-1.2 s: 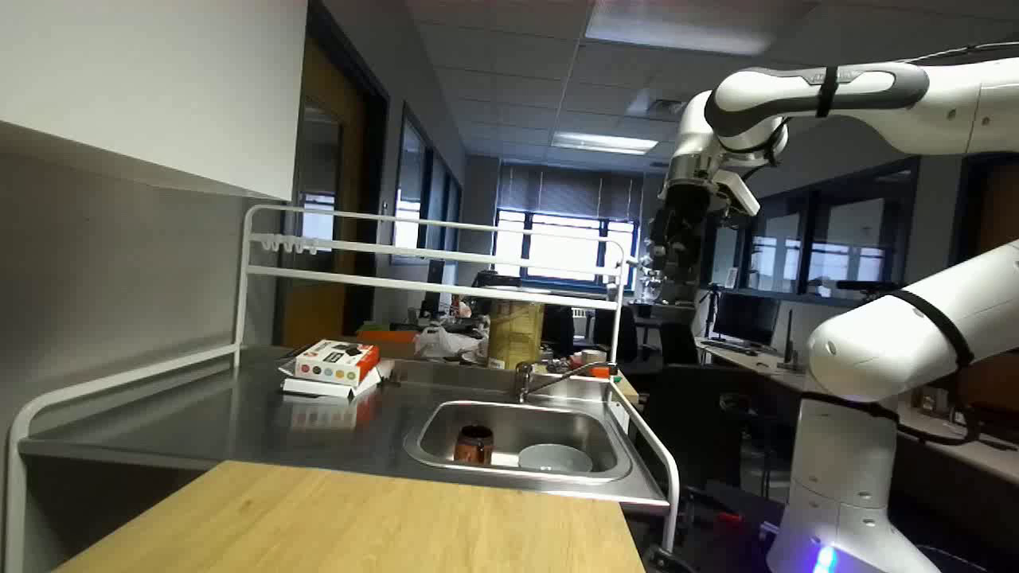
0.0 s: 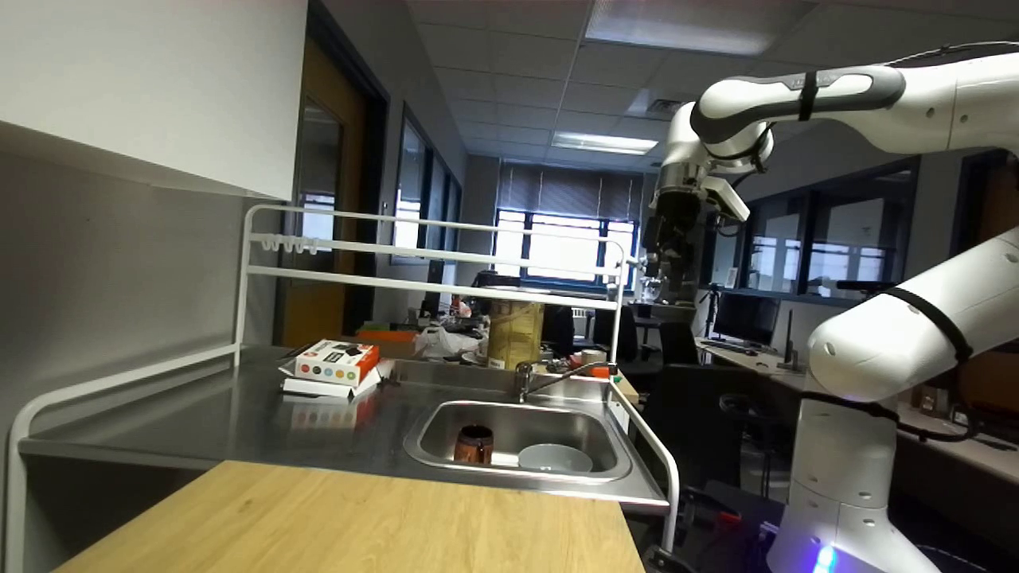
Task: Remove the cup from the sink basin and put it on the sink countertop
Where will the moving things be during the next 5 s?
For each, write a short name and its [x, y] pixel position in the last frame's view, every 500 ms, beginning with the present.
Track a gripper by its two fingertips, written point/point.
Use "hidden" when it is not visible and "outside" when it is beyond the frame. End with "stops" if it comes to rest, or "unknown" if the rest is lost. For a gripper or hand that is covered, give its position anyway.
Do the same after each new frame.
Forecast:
gripper: [673, 290]/[652, 278] [634, 312]/[605, 299] [579, 323]/[542, 313] [533, 347]/[497, 341] [516, 380]/[487, 378] [508, 379]/[480, 381] [509, 383]/[481, 386] [508, 406]/[480, 411] [495, 452]/[466, 460] [482, 458]/[471, 460] [484, 449]/[481, 449]

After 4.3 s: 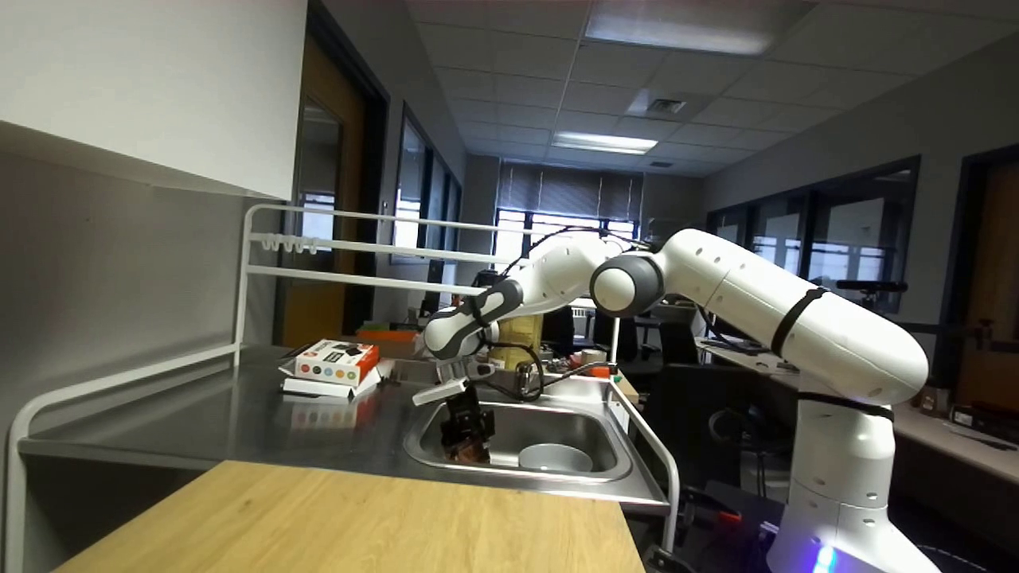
copper-brown cup: [470, 449] [468, 447] [466, 444] [466, 442] [481, 428] [476, 403] [448, 381] [416, 394] [383, 407] [379, 419] [379, 420]
gripper: [486, 457]/[467, 461] [483, 452]/[479, 453] [483, 449]/[480, 449] [483, 441]/[480, 441] [498, 428]/[495, 427] [499, 409]/[496, 408] [466, 371]/[463, 370] [426, 372]/[422, 371] [409, 402]/[405, 402] [408, 409]/[404, 410] [416, 412]/[403, 415]

